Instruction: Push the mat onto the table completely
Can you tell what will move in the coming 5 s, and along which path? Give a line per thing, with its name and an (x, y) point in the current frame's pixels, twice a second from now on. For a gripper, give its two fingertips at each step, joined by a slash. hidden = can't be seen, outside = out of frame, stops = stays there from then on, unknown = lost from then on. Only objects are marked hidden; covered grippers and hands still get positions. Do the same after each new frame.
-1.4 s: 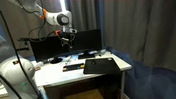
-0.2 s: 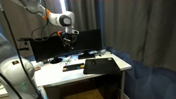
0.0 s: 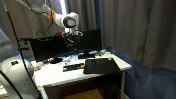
gripper: (75, 52)/(69, 49) (83, 55)/(77, 52) (96, 55)/(90, 51) (109, 60)/(102, 55) (109, 60)/(102, 55) (109, 60)/(102, 55) (111, 63)/(105, 58) (113, 71)/(108, 64) (115, 77)/(111, 69) (114, 78)/(113, 71) (115, 74)/(115, 71)

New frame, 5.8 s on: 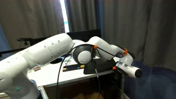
black mouse mat: (101, 65) (101, 64) (102, 65) (103, 66) (103, 65) (103, 64) (104, 66) (105, 66) (105, 67) (94, 67) (75, 68)
black computer mouse: (94, 63) (94, 63) (95, 63) (96, 63) (96, 63) (96, 63) (96, 63) (97, 63) (97, 63) (86, 63) (67, 64)
gripper: (115, 66)/(115, 66) (114, 65)/(114, 64) (118, 65)/(118, 64) (119, 67)/(119, 67) (118, 65)/(118, 65) (120, 66)/(120, 66) (121, 66)/(121, 66) (123, 68)/(120, 66) (131, 70)/(124, 67) (127, 67)/(120, 64) (116, 61)/(109, 58)

